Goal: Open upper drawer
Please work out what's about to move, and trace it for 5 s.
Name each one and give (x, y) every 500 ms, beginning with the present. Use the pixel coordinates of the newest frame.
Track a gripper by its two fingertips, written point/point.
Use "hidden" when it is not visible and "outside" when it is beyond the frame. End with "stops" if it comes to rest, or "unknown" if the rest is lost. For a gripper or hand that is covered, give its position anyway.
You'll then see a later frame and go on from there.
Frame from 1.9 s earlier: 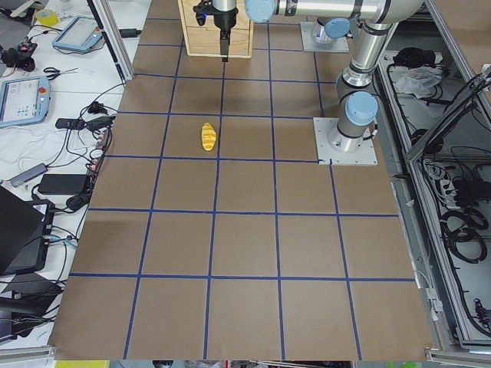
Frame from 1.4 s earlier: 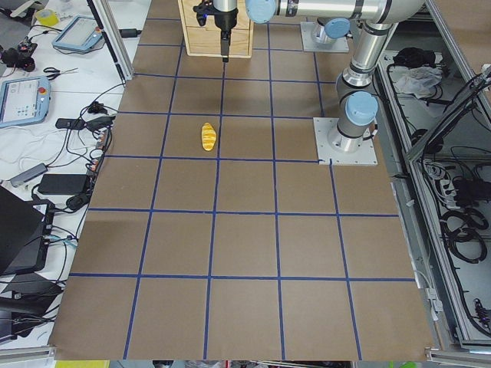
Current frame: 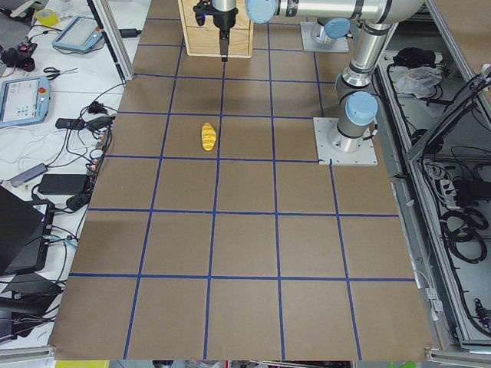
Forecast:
robot's left gripper: (229, 63)/(228, 47) (229, 64)/(228, 49) (228, 57)/(227, 41) (225, 43)/(224, 26) (223, 37)/(223, 20) (221, 32)/(219, 15) stops

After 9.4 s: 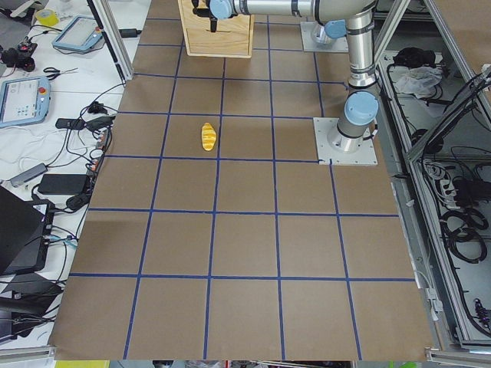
wooden drawer with black handle: (216, 12) (216, 13) (216, 14) (215, 16) (215, 19) (215, 20) (215, 21) (214, 22) stops
robot's left gripper: (216, 32)/(215, 15) (215, 34)/(214, 18) (214, 36)/(214, 20) (212, 39)/(212, 23) (209, 43)/(210, 28) (208, 45)/(210, 30) (207, 48)/(208, 33) (206, 50)/(208, 35) (206, 50)/(208, 35) (204, 52)/(206, 37) (202, 55)/(204, 40)

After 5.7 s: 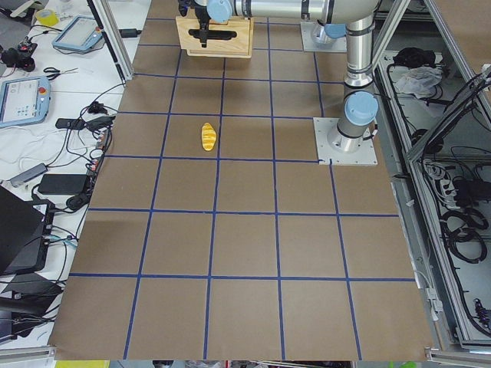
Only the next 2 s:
robot's left gripper: (208, 50)/(208, 34) (212, 38)/(212, 22) (209, 41)/(209, 25) (211, 52)/(212, 37) (220, 59)/(223, 44)

